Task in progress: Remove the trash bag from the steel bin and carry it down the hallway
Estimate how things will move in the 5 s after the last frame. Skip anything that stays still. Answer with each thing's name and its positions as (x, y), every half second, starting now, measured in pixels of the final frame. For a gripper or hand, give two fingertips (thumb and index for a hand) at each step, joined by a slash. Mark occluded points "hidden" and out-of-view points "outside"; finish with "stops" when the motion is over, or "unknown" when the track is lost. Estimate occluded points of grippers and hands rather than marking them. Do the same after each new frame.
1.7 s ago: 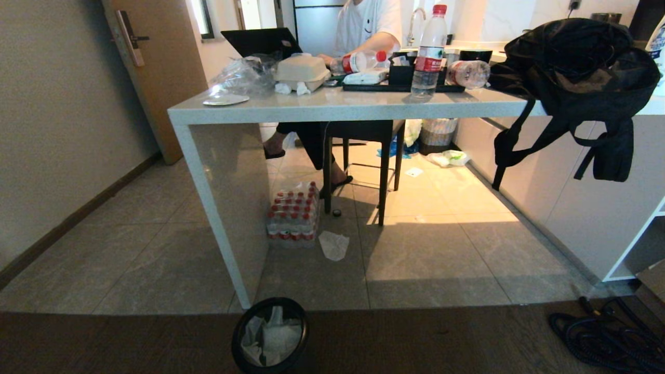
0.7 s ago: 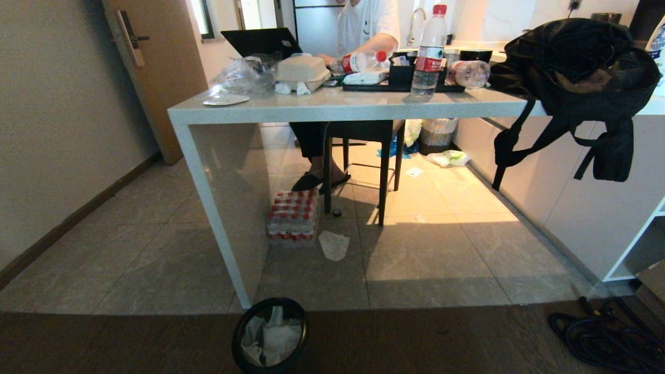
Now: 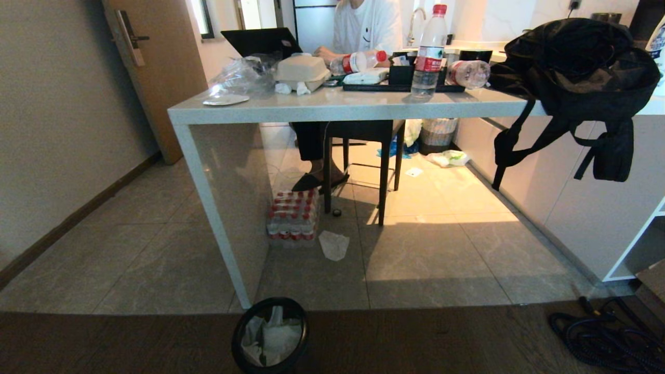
steel bin shell with black rim: (271, 339) (270, 345) (269, 343) (269, 338) (267, 329) (265, 321) (263, 314) (260, 307) (257, 302) stops
white plastic trash bag: (271, 338) (270, 345) (269, 343) (268, 338) (266, 330) (263, 322) (260, 314) (256, 307) (252, 302) stops
human hand: (319, 52)/(314, 54) (332, 9)/(328, 4) outside outside outside outside outside outside outside outside outside

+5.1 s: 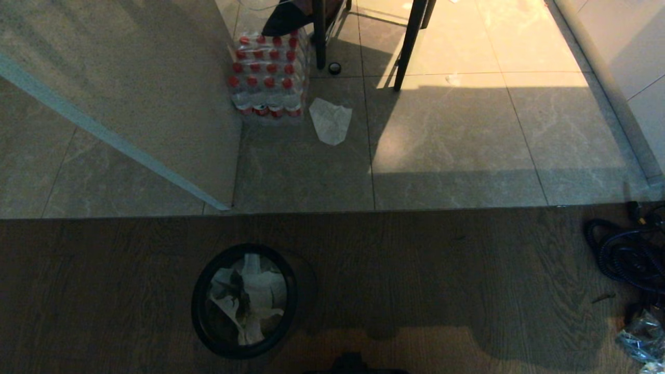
robot's left gripper: outside (84, 282)/(86, 282) (175, 239)/(177, 238) (191, 290)/(198, 289) (174, 294)/(204, 292) (171, 298)/(211, 298) (193, 300)/(232, 301) (204, 302)/(218, 302) (197, 287)/(208, 287) (184, 299)/(185, 299) (183, 302)/(197, 301)

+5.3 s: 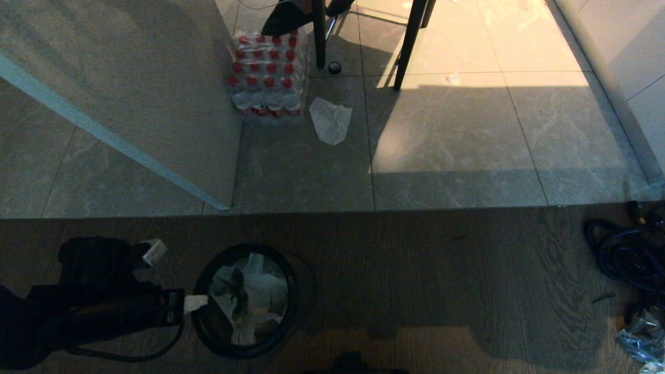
steel bin shell with black rim: (255, 299) (255, 299) (254, 300) (252, 302) (245, 300) (229, 288) (194, 257) (152, 192) (143, 172) (173, 162) (209, 153)
white plastic trash bag: (248, 299) (248, 299) (248, 300) (247, 302) (246, 301) (243, 293) (240, 282) (237, 273) (249, 289) stops
robot's left gripper: (177, 291)/(204, 290) (175, 291)/(215, 292) (197, 292)/(222, 294) (202, 290)/(213, 291) (195, 276)/(207, 277) (167, 254)/(181, 254) (116, 210)/(132, 209) (24, 157)/(44, 154) (6, 121)/(25, 117) (70, 118)/(89, 116) (132, 99)/(147, 96)

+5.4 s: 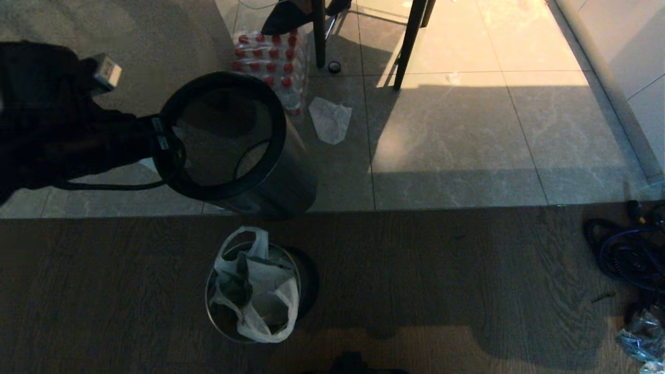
steel bin shell with black rim: (238, 146) (261, 163) (272, 178) (282, 189) (275, 182) (267, 175) (277, 173) (283, 176) (287, 181) stops
robot's left gripper: (164, 117)/(178, 114) (207, 138)/(218, 136) (230, 152)/(240, 152) (245, 168)/(254, 168) (242, 164)/(251, 164) (215, 147)/(225, 147) (224, 149)/(234, 148) (246, 161)/(255, 161) (239, 167)/(265, 166) (222, 152)/(260, 150) (211, 181)/(243, 183)

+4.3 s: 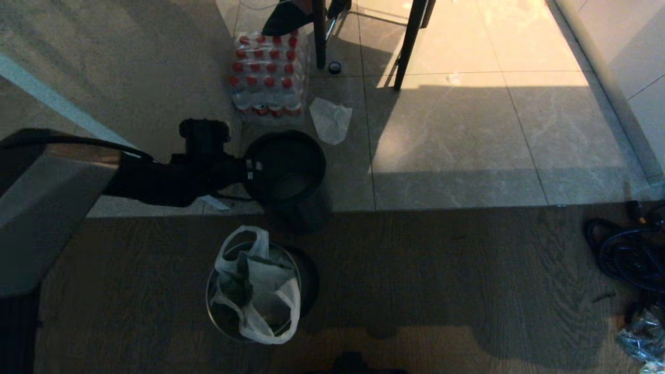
robot's left gripper: (229, 157)/(262, 156) (210, 155)/(253, 154) (219, 204)/(233, 207) (232, 206)/(239, 210) (232, 206)/(254, 216) (234, 210)/(259, 222) (234, 202)/(260, 215) (234, 199)/(257, 217) (240, 212)/(260, 232) stops

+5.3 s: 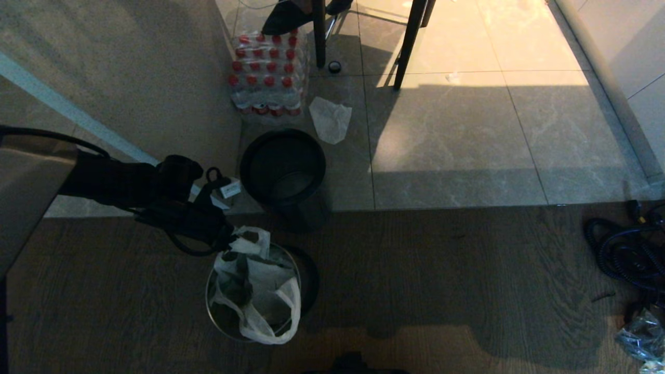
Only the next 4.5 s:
robot's left gripper: (243, 224)/(262, 243) (240, 226)/(258, 244) (233, 241)/(250, 260) (243, 290)/(259, 317) (262, 295)/(281, 318) (274, 296)/(296, 314) (284, 296)/(308, 323) (291, 301)/(315, 329) (296, 300)/(319, 330) (296, 301)/(320, 331)

